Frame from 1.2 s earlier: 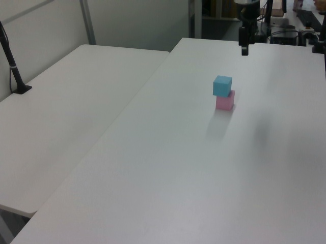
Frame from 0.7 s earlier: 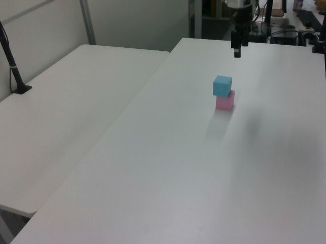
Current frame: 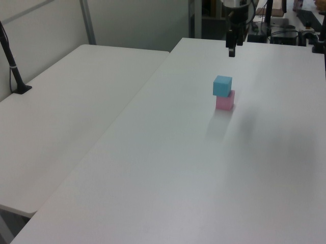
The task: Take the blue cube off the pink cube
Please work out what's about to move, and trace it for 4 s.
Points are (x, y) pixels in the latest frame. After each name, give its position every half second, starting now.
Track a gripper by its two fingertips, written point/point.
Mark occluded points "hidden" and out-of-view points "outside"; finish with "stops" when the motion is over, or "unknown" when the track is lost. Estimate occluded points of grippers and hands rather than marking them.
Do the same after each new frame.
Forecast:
blue cube: (223, 86) (223, 86) (222, 86) (223, 83) (236, 70) (260, 64) (270, 71) (271, 74) (271, 74)
gripper: (240, 46)/(233, 56) (226, 63)/(219, 74) (224, 76)/(218, 88) (223, 80)/(220, 88) (233, 62)/(230, 69) (262, 58)/(261, 65) (270, 70)/(270, 77) (272, 67)/(272, 77) (262, 45)/(258, 55)

